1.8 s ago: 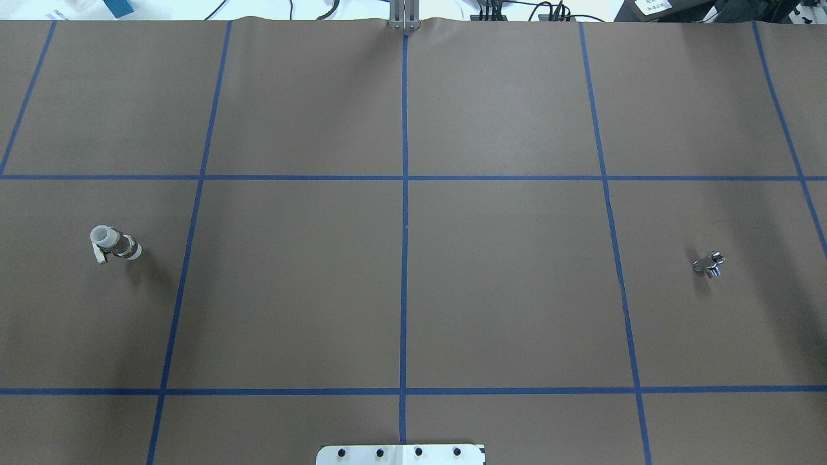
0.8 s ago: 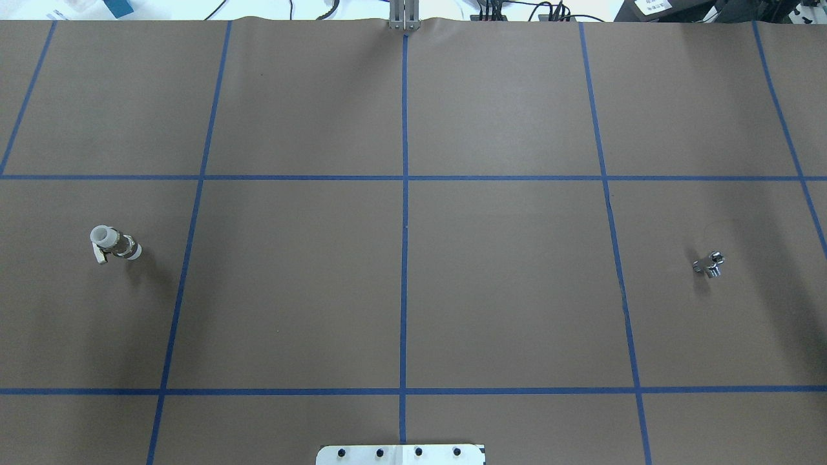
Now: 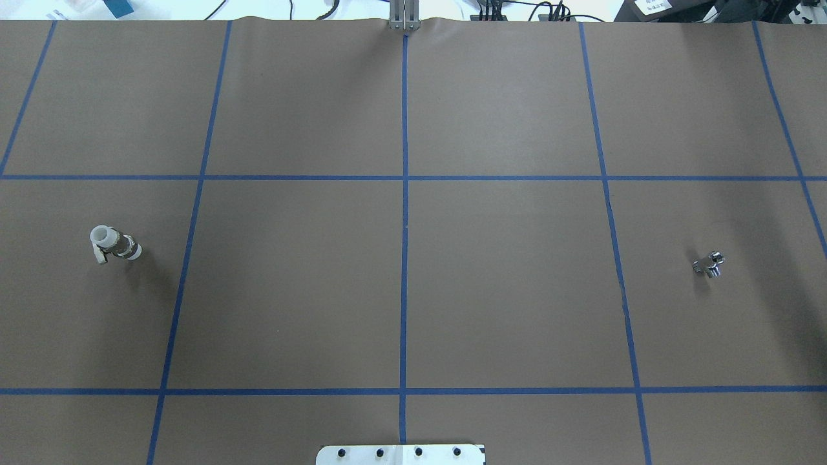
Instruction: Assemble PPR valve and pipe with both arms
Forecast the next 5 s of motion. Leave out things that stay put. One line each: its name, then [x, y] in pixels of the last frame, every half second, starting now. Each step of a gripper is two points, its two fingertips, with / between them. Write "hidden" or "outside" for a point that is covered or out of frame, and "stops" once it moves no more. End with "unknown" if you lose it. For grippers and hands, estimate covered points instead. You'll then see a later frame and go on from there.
robot's left gripper: outside outside/[21, 158] [16, 172]/[64, 177] [38, 189]/[89, 195] [24, 204]/[76, 211] [1, 218]/[53, 225] outside/[43, 229] [19, 221]/[71, 226] [27, 219]/[80, 224] [24, 221]/[77, 225] [10, 225]/[64, 229]

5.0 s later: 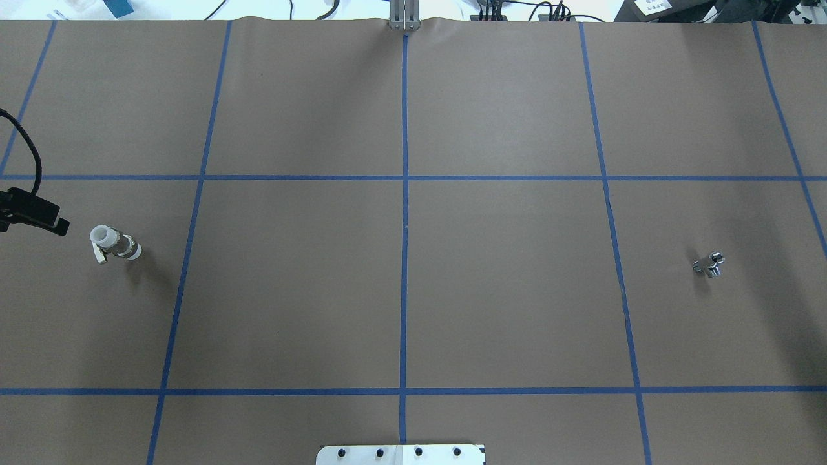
white PPR valve with handle: [115, 243] [115, 243] [115, 243] [115, 243] [115, 243] [115, 243] [115, 243] [116, 243] [118, 243] [129, 237] [228, 230]
robot's left gripper: [10, 225]/[64, 229] [34, 201]/[88, 205] [61, 213]/[113, 219] [83, 227]/[132, 233] [85, 235]/[134, 242] [86, 238]/[134, 244] [91, 239]/[134, 244] [95, 241]/[133, 246] [104, 244]/[128, 247] [112, 237]/[137, 240] [206, 223]/[233, 224]

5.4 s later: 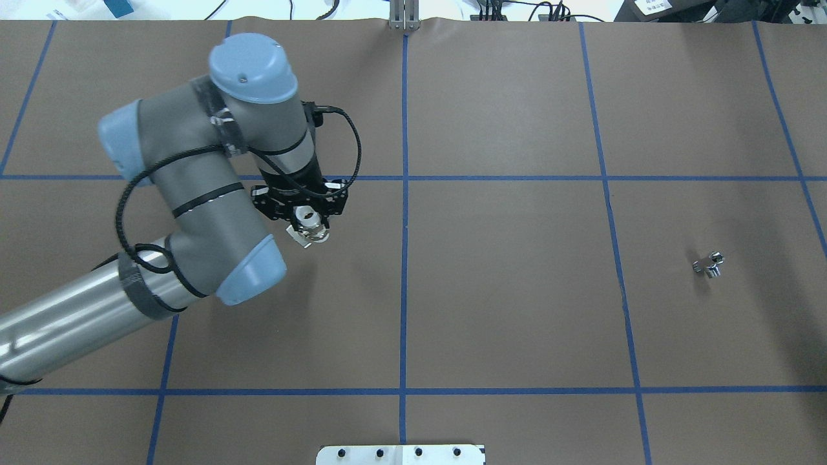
white PPR valve with handle: [308, 225] [363, 222] [397, 224] [402, 228] stops
robot's left gripper: [297, 225]/[324, 224] [351, 223]/[376, 220] [385, 225]/[409, 222] [388, 228]/[412, 225] [391, 231]/[415, 229] [392, 233]/[416, 230] [384, 233]/[423, 228] [370, 208]/[422, 200] [266, 203]/[322, 204] [166, 172]/[221, 187] [137, 165]/[191, 182]
robot's right gripper: outside outside outside outside outside outside outside outside outside [738, 214]/[787, 213] [690, 247]/[740, 243]

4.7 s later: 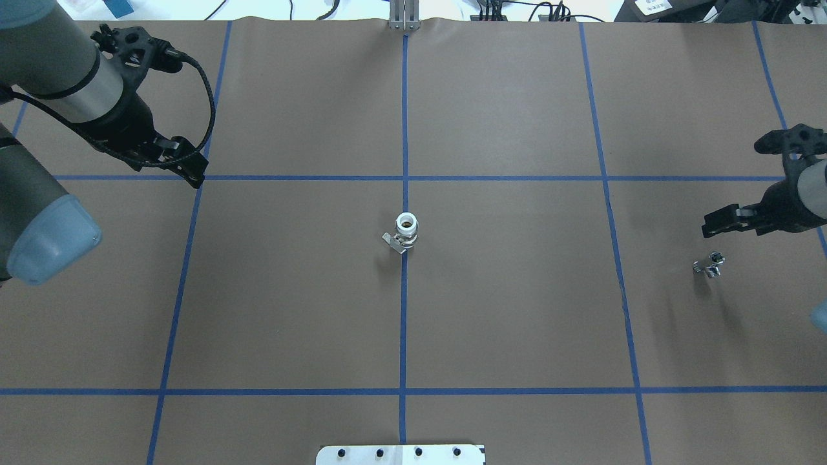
small chrome pipe fitting: [709, 265] [709, 265] [709, 265] [709, 265] [709, 265] [708, 265] [707, 265] [689, 256] [627, 226] [569, 199] hidden
robot's left gripper: [147, 167]/[201, 183] [136, 166]/[190, 182] [137, 166]/[191, 183] [138, 168]/[192, 185] [139, 169]/[192, 186] [139, 169]/[192, 186] [138, 169]/[192, 186] [108, 158]/[163, 176] outside/[9, 141] outside outside
robot's right gripper: [710, 230]/[760, 227] [689, 251]/[739, 247] [693, 255]/[734, 251] [699, 259]/[733, 255] [702, 261]/[732, 258] [704, 262]/[731, 260] [708, 262]/[722, 261] [691, 253]/[706, 252] [640, 215]/[656, 216] [551, 189]/[568, 193] [458, 189]/[475, 194]

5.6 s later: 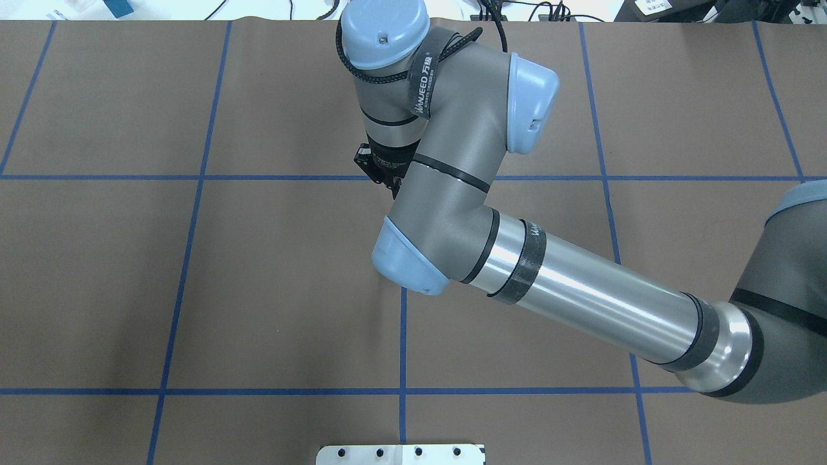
robot's right gripper: [401, 197]/[417, 202] [402, 211]/[417, 215] [399, 210]/[414, 214] [400, 209]/[416, 212] [399, 213]/[414, 217] [401, 215]/[416, 219] [402, 214]/[417, 218] [397, 212]/[424, 219] [386, 179]/[439, 193] [462, 99]/[520, 111] [625, 91]/[683, 90]

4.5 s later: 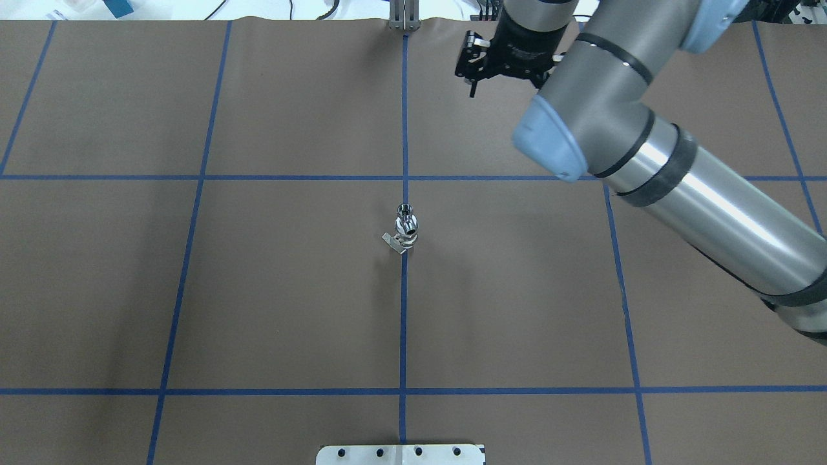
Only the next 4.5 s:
robot's right gripper: [475, 96]/[533, 107] [641, 94]/[699, 91] [820, 138]/outside outside outside outside outside stops

